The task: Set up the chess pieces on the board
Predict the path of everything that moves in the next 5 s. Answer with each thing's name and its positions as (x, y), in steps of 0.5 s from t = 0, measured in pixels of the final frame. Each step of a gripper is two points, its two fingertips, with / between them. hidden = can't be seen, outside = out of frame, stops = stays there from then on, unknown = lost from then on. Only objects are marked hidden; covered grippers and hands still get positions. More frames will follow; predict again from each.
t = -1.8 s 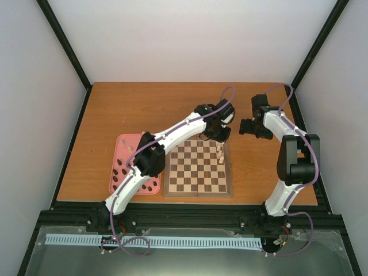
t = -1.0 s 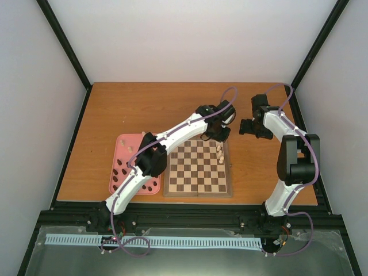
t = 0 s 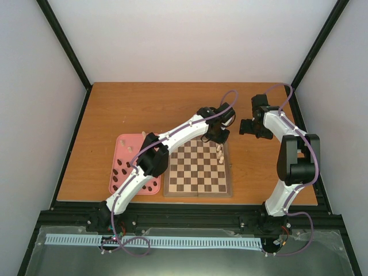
robot's left gripper: (218, 140)/(221, 142) (217, 140)/(223, 142) (216, 136)/(225, 140) (185, 102)/(203, 106) (111, 101)/(134, 98) (96, 122)/(118, 114) (97, 122)/(118, 113) (99, 122)/(120, 112) stops
robot's right gripper: (244, 133)/(263, 136) (244, 133)/(263, 136) (244, 132)/(264, 135) (240, 125)/(261, 128) (187, 100)/(207, 98) (146, 116)/(162, 110) (138, 128)/(151, 122) (135, 136)/(145, 131) (138, 135)/(146, 131) (140, 134)/(145, 132) (141, 133)/(142, 133)

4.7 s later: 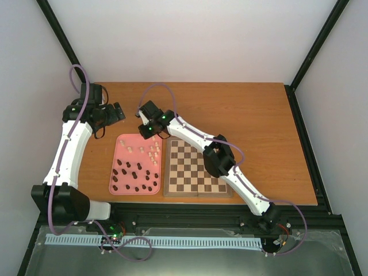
robot's right gripper: (141, 134)/(143, 133) (142, 133)/(142, 133) (150, 114)/(150, 114) (190, 125)/(191, 125) (219, 156)/(219, 156) (224, 163)/(224, 163) (223, 161)/(223, 161) (223, 164)/(223, 164) (223, 164)/(223, 164) (222, 163)/(222, 162) (219, 164)/(225, 162)

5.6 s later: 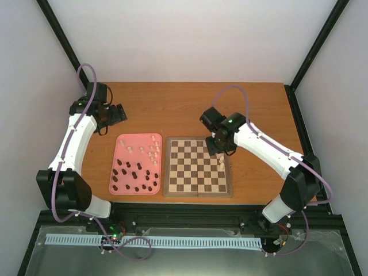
robot's left gripper: (102, 125)/(122, 116) (106, 139)/(122, 132) (115, 146)/(126, 140) (118, 143)/(126, 139) (120, 142)/(125, 140) (121, 142)/(123, 141) (139, 111)/(141, 111) (209, 151)/(210, 152) (220, 166)/(222, 168) (220, 171)/(222, 173) (221, 171)/(223, 172)
robot's right gripper: (212, 150)/(224, 148) (219, 136)/(232, 135) (228, 138)/(240, 137) (228, 138)/(240, 138) (227, 140)/(239, 139) (227, 140)/(239, 139) (229, 137)/(241, 137) (227, 137)/(248, 138) (232, 133)/(252, 135) (233, 136)/(253, 138) (233, 135)/(254, 138)

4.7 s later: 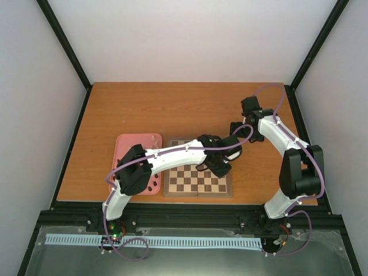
robot's left gripper: (220, 170)/(221, 172) (222, 172)/(223, 174) (223, 173)/(224, 174) (222, 172)/(223, 173) (221, 173)/(222, 174) (217, 173)/(221, 178) (218, 170)/(225, 177) (217, 160)/(227, 171) (196, 163)/(204, 168) (204, 167)/(212, 173) (207, 169)/(214, 174)
robot's right gripper: (233, 135)/(253, 138) (235, 136)/(256, 139) (239, 135)/(260, 139) stops

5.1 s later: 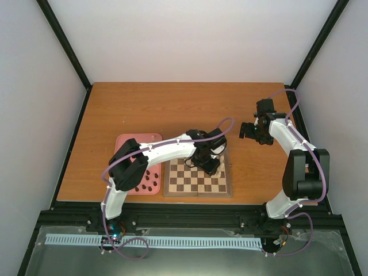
robot's left gripper: (207, 169)/(215, 174) (209, 170)/(217, 176) (211, 170)/(219, 175) (206, 169)/(215, 176) (191, 156)/(201, 162) (182, 152)/(192, 157) (182, 151)/(192, 156) (180, 152)/(190, 157) (178, 153)/(188, 158) stops
robot's right gripper: (242, 136)/(261, 140) (242, 136)/(261, 141) (241, 136)/(261, 141) (241, 138)/(261, 143) (240, 157)/(260, 163) (229, 166)/(251, 171) (224, 179)/(245, 182) (220, 176)/(242, 180) (220, 177)/(241, 181) (221, 177)/(243, 181) (221, 175)/(242, 178)

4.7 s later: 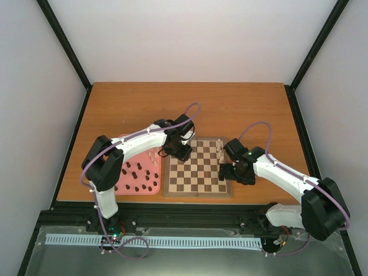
white chess knight: hidden (130, 150) (130, 150) (130, 150) (130, 150) (130, 149) (131, 149) (130, 137) (200, 148) (211, 160) (217, 173)
robot's left gripper: (178, 154)/(188, 159) (178, 149)/(189, 154) (138, 126)/(152, 125) (121, 151)/(137, 145) (126, 153)/(137, 147) (128, 150)/(135, 146) (131, 149)/(133, 148) (129, 137)/(132, 136) (199, 143)/(202, 144) (209, 174)/(212, 175) (214, 177)/(216, 178)
robot's right gripper: (222, 177)/(243, 181) (221, 166)/(243, 168) (227, 141)/(249, 143) (227, 140)/(248, 142) (228, 142)/(250, 143) (228, 143)/(250, 145) (229, 145)/(250, 147) (230, 145)/(251, 147) (240, 139)/(262, 144) (240, 143)/(261, 148) (240, 143)/(261, 148)

